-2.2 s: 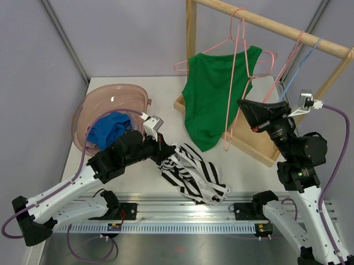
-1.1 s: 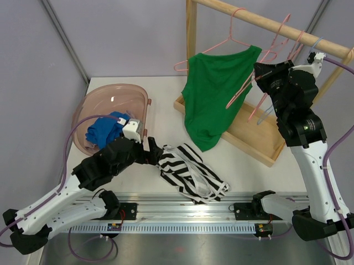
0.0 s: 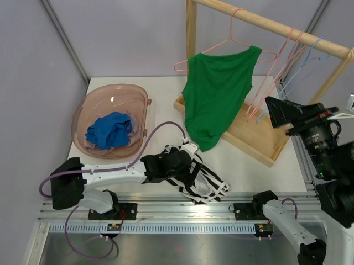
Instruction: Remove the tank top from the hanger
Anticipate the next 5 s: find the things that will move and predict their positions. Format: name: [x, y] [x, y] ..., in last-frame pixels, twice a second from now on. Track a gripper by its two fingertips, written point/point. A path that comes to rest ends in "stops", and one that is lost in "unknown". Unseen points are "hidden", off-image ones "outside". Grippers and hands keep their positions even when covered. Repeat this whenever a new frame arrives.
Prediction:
black and white striped tank top: [193, 174] [198, 176] [176, 152] [133, 114] [116, 110] [114, 115] stops
green tank top: [216, 94] [216, 94] [216, 94] [216, 94] [216, 94] [216, 94] [216, 94] [214, 94] [214, 94] [213, 92] [210, 104]
pink wire hanger: [227, 50] [227, 50] [227, 50] [227, 50] [227, 50] [227, 50] [227, 50] [224, 48] [223, 48] [220, 45] [214, 65]
robot's left gripper: [178, 166]/[195, 177] [195, 175]/[196, 176] [168, 154]/[169, 154] [116, 106]/[117, 106] [91, 108]/[110, 98] [109, 116]/[129, 111] [118, 135]/[138, 136] stops
robot's right gripper: [268, 96]/[284, 99] [261, 123]/[277, 120] [263, 131]/[280, 124] [262, 130]/[279, 125] [261, 119]/[277, 114] [220, 75]/[231, 82] [213, 49]/[225, 61] [210, 33]/[220, 45] [212, 46]/[212, 46] [211, 42]/[211, 42] [206, 62]/[206, 62]

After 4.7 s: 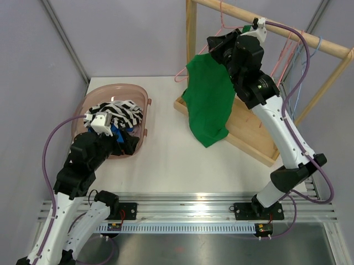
green tank top: [212, 91] [210, 113] [210, 139] [208, 151] [202, 157] [197, 154] [197, 155] [196, 157] [196, 156] [200, 166] [196, 172]
pink wire hanger: [218, 43] [211, 81] [204, 126] [204, 145] [205, 150] [207, 153] [208, 156] [209, 159] [210, 158] [215, 136] [224, 94]
robot's left gripper: [119, 136]/[138, 137] [119, 128]/[138, 133] [125, 98]/[142, 111] [162, 103]/[175, 121] [178, 105]/[190, 117] [172, 104]/[179, 108] [171, 105]/[174, 107] [163, 104]/[171, 107] [162, 103]/[162, 103] [184, 129]/[185, 129] [171, 138]/[173, 139]
robot's right gripper: [210, 40]/[210, 40] [203, 77]/[203, 77] [199, 127]/[199, 127] [204, 146]/[204, 146] [207, 151]/[207, 151] [207, 156]/[207, 156] [209, 160]/[209, 160] [210, 163]/[210, 163] [213, 168]/[213, 168] [215, 148]/[215, 148] [221, 92]/[221, 92]

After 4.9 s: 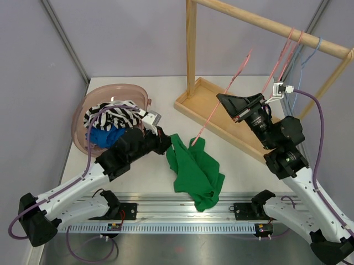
green tank top: [196, 172] [196, 173] [196, 173] [196, 173] [196, 173] [197, 174] [198, 174] [191, 171] [153, 121] [114, 122] [116, 128]
pink wire hanger: [273, 73] [271, 74] [264, 65] [267, 71] [272, 71] [273, 71] [273, 72] [272, 71] [269, 71] stops
pink wire hanger: [223, 98] [231, 68] [235, 51] [236, 57] [246, 60] [249, 60] [249, 63] [242, 59] [250, 62] [243, 61] [247, 62]
robot's left gripper: [174, 139]/[175, 139] [155, 138]/[173, 143] [153, 140]/[170, 145] [153, 142]/[170, 147] [167, 154]/[184, 162] [181, 163]/[199, 172] [190, 169]/[198, 173] [183, 163]/[184, 163] [145, 109]/[145, 109] [103, 103]/[104, 103] [116, 121]/[129, 116]
robot's right gripper: [220, 94]/[220, 94] [224, 63]/[224, 63] [231, 48]/[231, 48] [231, 48]/[233, 60] [236, 67]/[245, 80] [245, 101]/[263, 103] [244, 131]/[261, 125] [251, 148]/[266, 137] [249, 147]/[264, 135] [241, 143]/[256, 132] [237, 144]/[251, 134]

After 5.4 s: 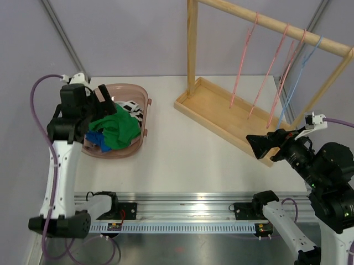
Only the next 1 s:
robot's left gripper: [93, 112]/[115, 105] [69, 144]/[95, 137] [78, 157]/[102, 153]
robot's right gripper: [248, 135]/[268, 132] [266, 136]/[291, 138] [270, 146]/[296, 148]

